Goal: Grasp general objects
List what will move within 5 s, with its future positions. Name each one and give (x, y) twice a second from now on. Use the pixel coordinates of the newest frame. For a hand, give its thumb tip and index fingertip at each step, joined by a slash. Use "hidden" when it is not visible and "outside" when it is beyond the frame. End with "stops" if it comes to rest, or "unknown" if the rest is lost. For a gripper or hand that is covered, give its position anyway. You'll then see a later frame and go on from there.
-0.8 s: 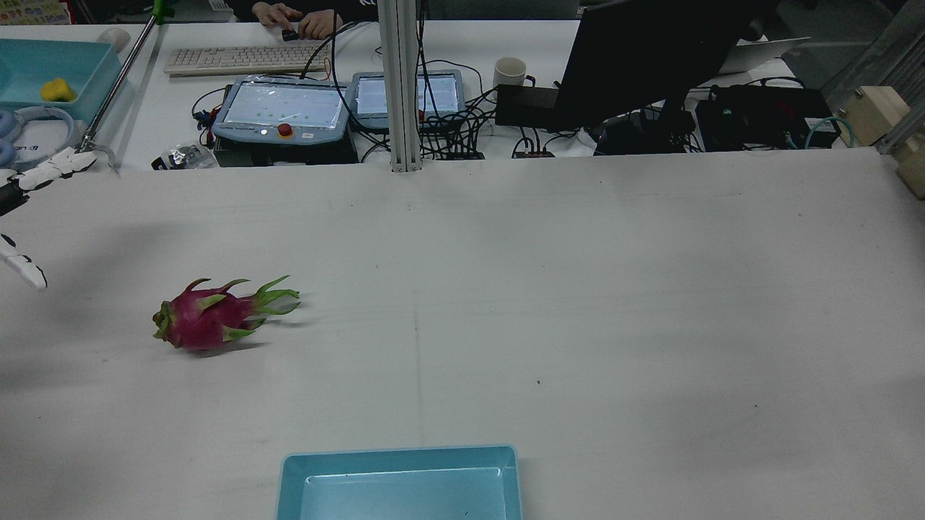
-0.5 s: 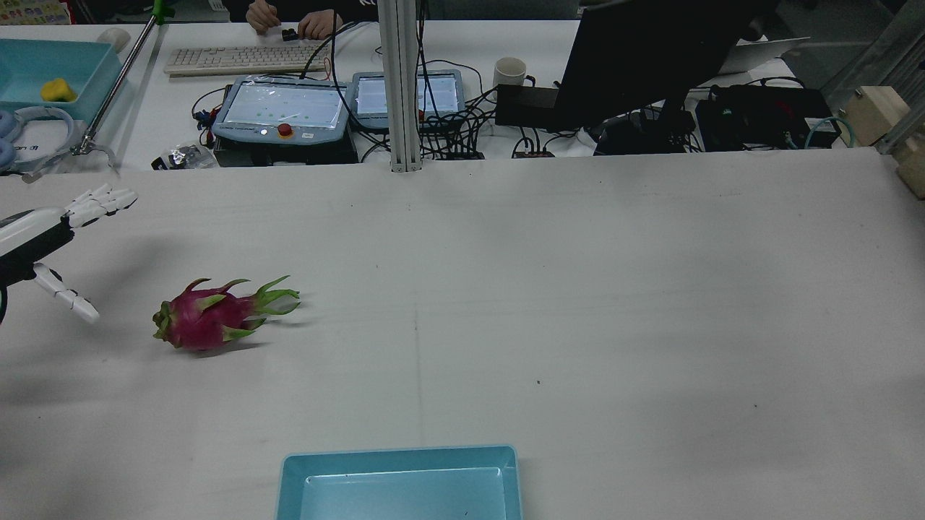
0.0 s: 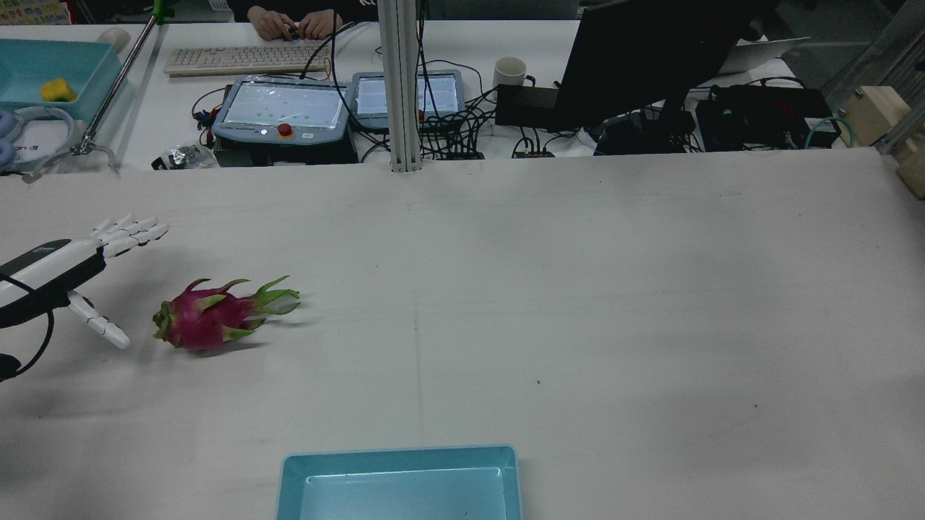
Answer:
pink dragon fruit: (217, 316) (217, 316) (217, 316) (217, 316) (218, 319) (231, 317) (254, 310) (277, 302) (292, 298) (300, 298) (301, 299)
white five-fingered robot hand: (126, 344)/(168, 227) (157, 369)/(201, 258) (164, 367)/(200, 268) (171, 365)/(197, 279) (172, 365)/(188, 289) (178, 362)/(190, 297) (194, 355)/(205, 301) (210, 348)/(221, 305) (235, 338)/(256, 269) (266, 335)/(301, 232) (294, 344)/(335, 238)

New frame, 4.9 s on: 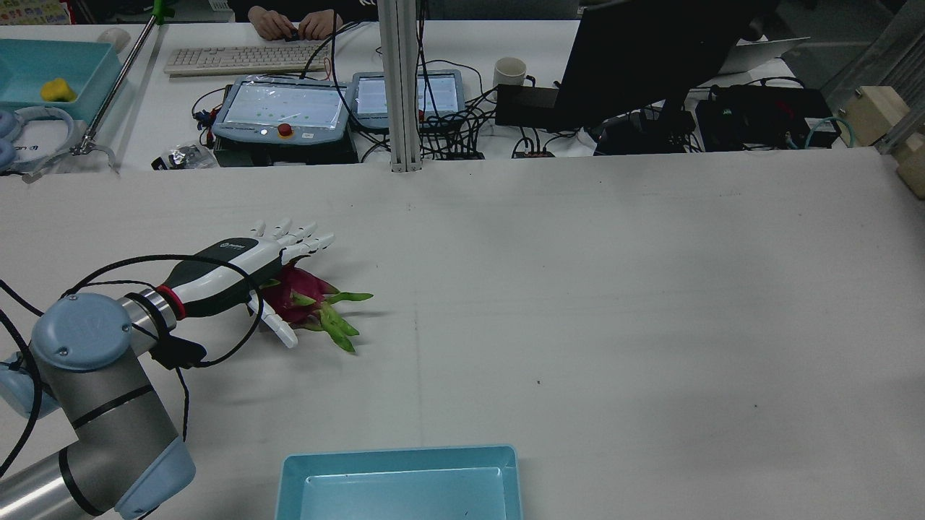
pink dragon fruit: (301, 299) (302, 299) (306, 291) (306, 290) (305, 290) (303, 292) (306, 289) (328, 272) (383, 287) (451, 384) (462, 480)
white five-fingered robot hand: (293, 344)/(334, 237) (298, 347)/(340, 243) (287, 341)/(329, 239) (278, 342)/(325, 238) (270, 342)/(321, 238) (277, 339)/(309, 254) (288, 332)/(303, 263) (310, 314)/(325, 242) (357, 334)/(388, 249) (412, 437)/(462, 342) (413, 518)/(474, 441)

